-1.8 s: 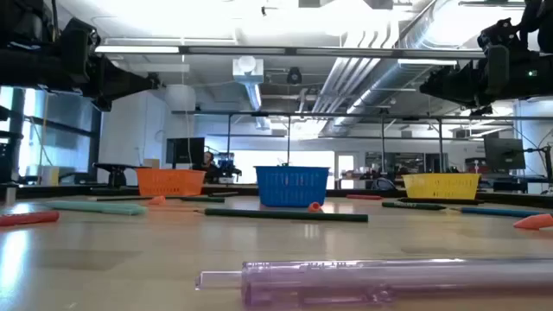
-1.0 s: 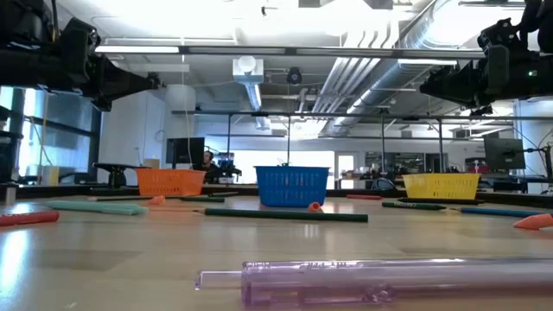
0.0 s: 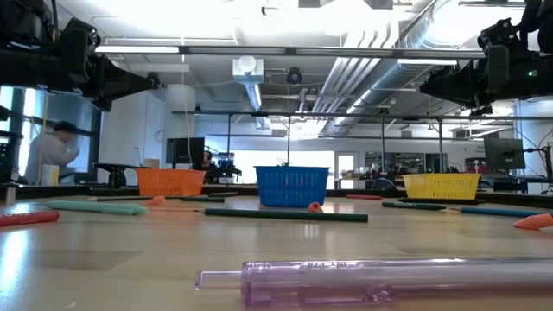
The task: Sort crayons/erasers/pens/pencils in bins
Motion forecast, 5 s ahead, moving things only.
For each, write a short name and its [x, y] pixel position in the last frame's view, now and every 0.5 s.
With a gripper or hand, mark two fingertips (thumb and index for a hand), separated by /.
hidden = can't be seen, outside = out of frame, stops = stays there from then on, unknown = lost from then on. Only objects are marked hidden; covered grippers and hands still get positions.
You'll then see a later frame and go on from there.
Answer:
robot's left gripper: [152, 85]/[152, 85] [152, 81]/[152, 81] [153, 74]/[153, 74] [153, 68]/[153, 68] [173, 58]/[173, 58] [198, 82]/[198, 82] [206, 125]/[206, 125] [225, 154]/[224, 154] [220, 189]/[215, 191] [217, 200]/[212, 201] [212, 201]/[212, 201]

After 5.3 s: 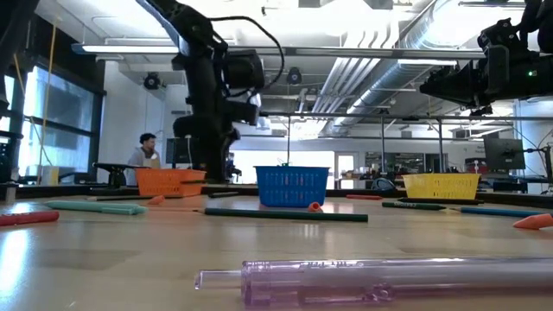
green crayon: [202, 181] [191, 141] [180, 153] hidden hidden hidden hidden hidden hidden hidden hidden
robot's left gripper: [219, 179]/[219, 179] [206, 133]/[206, 133] [188, 153]/[189, 153] [186, 176]/[186, 176] [179, 175]/[183, 176] [187, 136]/[189, 136] [217, 95]/[217, 95] [240, 50]/[240, 49] [252, 52]/[253, 49] [251, 83]/[251, 83] [251, 98]/[251, 98]

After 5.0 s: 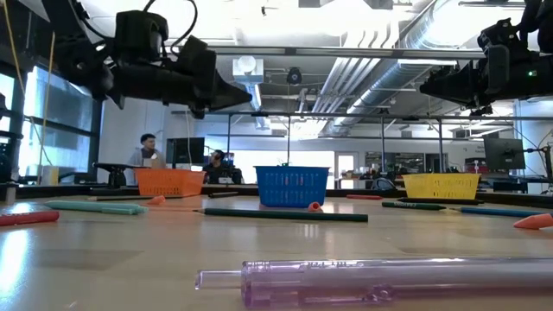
robot's left gripper: [251, 98]/[251, 98] [242, 103]/[242, 103] [228, 107]/[228, 107] [228, 108]/[228, 108] [228, 111]/[228, 111] stops
robot's right gripper: [419, 91]/[419, 91] [419, 90]/[419, 90] [420, 71]/[420, 71] [408, 103]/[408, 103] [435, 133]/[435, 133] [472, 183]/[480, 185] [487, 220]/[495, 219] [487, 205]/[495, 202] [479, 217]/[486, 215] stops

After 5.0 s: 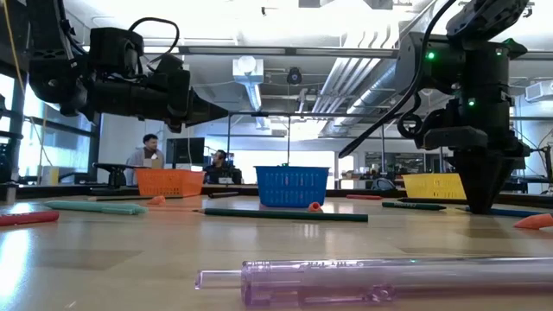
blue pencil: [505, 213] [505, 213] [482, 181] [435, 143] [415, 141] [413, 166] hidden hidden hidden hidden hidden
robot's left gripper: [228, 114]/[228, 114] [228, 114]/[228, 114] [228, 114]/[228, 114] [228, 114]/[228, 114] [228, 114]/[228, 114] [228, 114]/[228, 114] [227, 114]/[227, 114] [227, 115]/[227, 115] [227, 116]/[227, 116] [237, 110]/[237, 110] [231, 126]/[231, 126]
robot's right gripper: [478, 217]/[483, 217] [479, 216]/[480, 216] [434, 172]/[436, 172] [380, 117]/[381, 117] [399, 124]/[401, 124] [407, 164]/[408, 163] [405, 168]/[409, 167] [386, 148]/[391, 148] [360, 117]/[360, 117] [352, 104]/[352, 104] [347, 89]/[347, 89]

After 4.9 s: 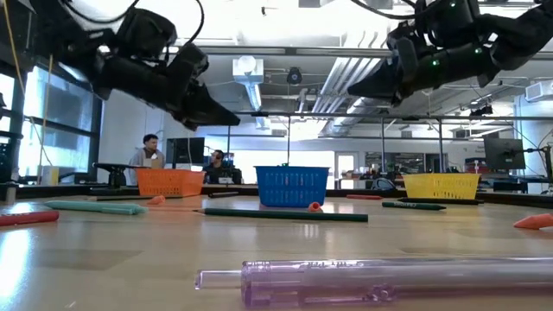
orange cap eraser: [156, 200] [156, 200] [156, 201] [157, 199] [185, 177] [270, 136] [287, 163] hidden hidden hidden hidden
hand on the left: outside outside outside outside outside outside [3, 121]/[41, 147] [22, 188]/[48, 204] [9, 183]/[24, 204] [20, 89]/[42, 103] [26, 9]/[54, 10]
robot's left gripper: [238, 123]/[238, 123] [161, 156]/[161, 155] [164, 184]/[162, 185] [160, 203]/[158, 205] [196, 173]/[196, 173] [277, 135]/[277, 135] [291, 164]/[291, 164] [290, 172]/[290, 172] [285, 175]/[287, 175] [290, 152]/[290, 152] [288, 143]/[288, 143]

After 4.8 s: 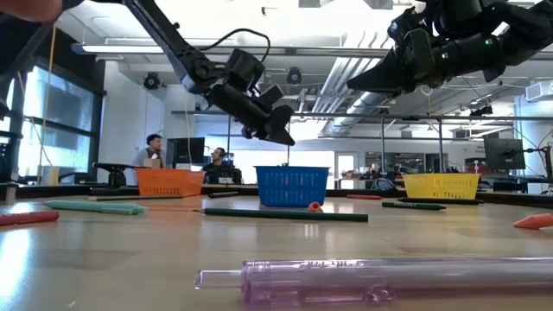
robot's left gripper: [293, 143]/[293, 143] [282, 142]/[282, 142] [272, 129]/[272, 129] [254, 120]/[254, 120] [229, 124]/[229, 124] [212, 119]/[212, 119] [199, 117]/[199, 117] [199, 111]/[199, 111] stops
robot's right gripper: [347, 86]/[347, 86] [347, 86]/[347, 86] [347, 89]/[347, 89] [347, 89]/[347, 89] [347, 89]/[347, 89] [346, 87]/[346, 87] [346, 86]/[346, 86] [347, 88]/[347, 88] [351, 101]/[351, 101] [355, 99]/[355, 99] [389, 121]/[389, 121]

